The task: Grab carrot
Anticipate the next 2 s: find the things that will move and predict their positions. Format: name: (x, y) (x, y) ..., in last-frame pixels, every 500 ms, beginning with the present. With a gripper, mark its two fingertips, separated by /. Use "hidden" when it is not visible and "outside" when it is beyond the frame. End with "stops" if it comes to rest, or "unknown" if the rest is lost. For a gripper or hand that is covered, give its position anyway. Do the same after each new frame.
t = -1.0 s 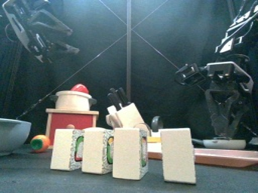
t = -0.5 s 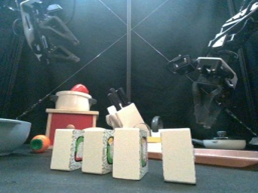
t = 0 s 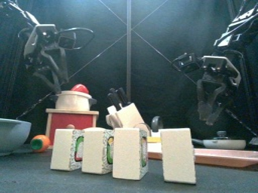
left gripper: (67, 82)/(59, 93) (60, 103)/(49, 107) (53, 127)/(39, 130) (49, 140)/(32, 139) (47, 148)/(29, 144)

